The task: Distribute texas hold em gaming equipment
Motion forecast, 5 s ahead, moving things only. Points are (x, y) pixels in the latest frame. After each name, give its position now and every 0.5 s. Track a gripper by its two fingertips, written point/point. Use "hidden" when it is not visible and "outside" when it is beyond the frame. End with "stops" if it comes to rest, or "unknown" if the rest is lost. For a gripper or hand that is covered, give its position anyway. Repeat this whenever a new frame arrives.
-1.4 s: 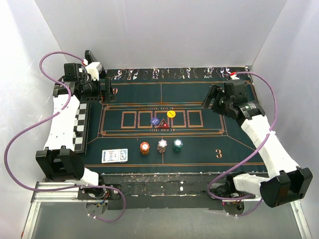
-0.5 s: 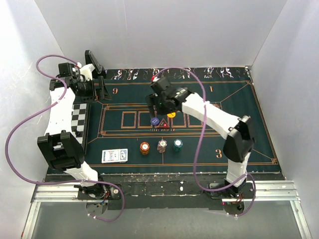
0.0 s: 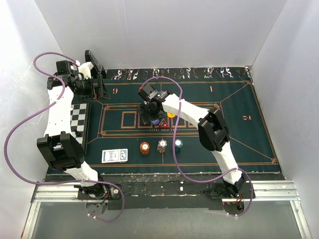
blue round blind button: (155, 121) (155, 121) (155, 121) (156, 122) (141, 124) (132, 125) stops
yellow round blind button: (171, 114) (171, 114) (171, 114) (171, 114) hidden hidden hidden (171, 114) (172, 113) (178, 101) (181, 97)
left gripper: (110, 98)/(100, 99) (110, 97)/(100, 99) (110, 97)/(100, 98) (110, 97)/(100, 98) (109, 98)/(99, 99) (109, 99)/(99, 100) (114, 103)/(104, 104) (119, 107)/(109, 108) stops
right gripper: (146, 124)/(159, 121) (148, 124)/(161, 120) (150, 123)/(162, 120) (152, 123)/(161, 120) (138, 124)/(146, 121) (130, 123)/(141, 120) (148, 120)/(160, 118) (167, 118)/(180, 116) (168, 115)/(178, 114) (178, 102)/(186, 102) (177, 104)/(185, 104)

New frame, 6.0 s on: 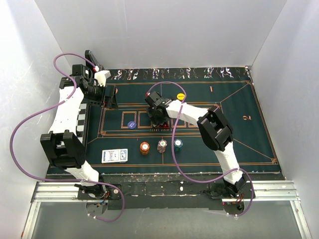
red and black triangular marker: (163, 124) (184, 132) (205, 140) (208, 143) (209, 145) (209, 145) (209, 145) hidden hidden hidden (209, 145)
right gripper: (155, 126)/(166, 123) (178, 132)/(187, 129) (200, 137)/(209, 135) (193, 127)/(203, 126) (162, 136)/(172, 132) (141, 149)/(150, 142) (141, 151)/(150, 143) (141, 150)/(150, 144) (142, 150)/(149, 145) (142, 150)/(149, 145) (135, 136)/(143, 132)

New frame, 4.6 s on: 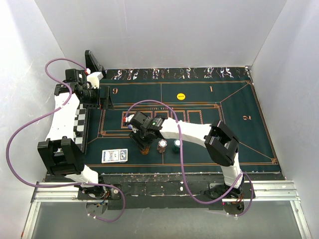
small stack of orange chips: (145, 146) hidden (140, 121) (140, 121) (140, 121) (140, 121) hidden hidden hidden hidden hidden
right gripper: (142, 149)/(149, 144) (135, 133)/(143, 129) (137, 124)/(145, 120) (136, 123)/(144, 120) (135, 122)/(146, 118) (136, 122)/(146, 118) (138, 135)/(148, 130) (140, 149)/(149, 142) (142, 153)/(150, 147) (143, 148)/(150, 144) (158, 126)/(166, 124)

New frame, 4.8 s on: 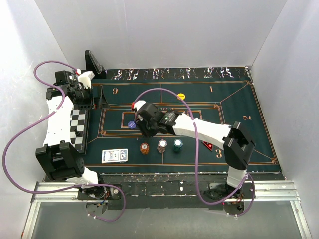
right gripper: (146, 137)/(154, 134) (182, 103)/(190, 103) (190, 101)/(198, 100) (188, 101)/(201, 100) (168, 100)/(179, 100) (142, 147)/(152, 140) (140, 153)/(151, 145) (141, 153)/(150, 147) (142, 152)/(150, 146) (142, 150)/(150, 145) (152, 139)/(160, 135)

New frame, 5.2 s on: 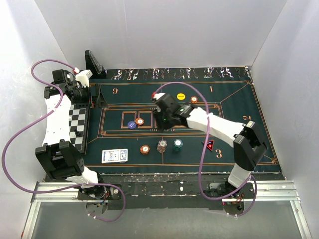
small stack of white patterned chips: (162, 144) (162, 144) (162, 144) (162, 144) (162, 144) (162, 144) (162, 144) (162, 144) (161, 140) (149, 126) (149, 119)
right gripper: (159, 130)/(168, 128) (192, 133)/(201, 133) (201, 134)/(212, 136) (199, 128)/(211, 131) (183, 131)/(195, 131) (159, 143)/(171, 138) (154, 146)/(166, 141) (157, 145)/(166, 142) (157, 142)/(165, 139) (145, 127)/(153, 124) (145, 119)/(154, 118)

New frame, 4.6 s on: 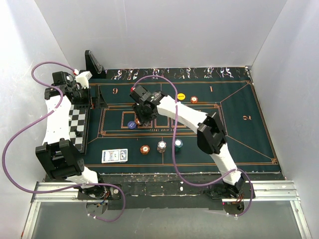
small stack of white patterned chips: (161, 146) (161, 146) (161, 146) (161, 146) (161, 146) (161, 146) (161, 146) (161, 146) (161, 145) (163, 140) (177, 113)
right gripper: (142, 124)/(151, 121) (146, 118)/(155, 116) (146, 116)/(155, 114) (148, 115)/(159, 112) (151, 113)/(162, 110) (153, 122)/(164, 118) (155, 134)/(165, 130) (157, 146)/(166, 142) (158, 148)/(166, 143) (159, 142)/(168, 138) (172, 114)/(181, 112)

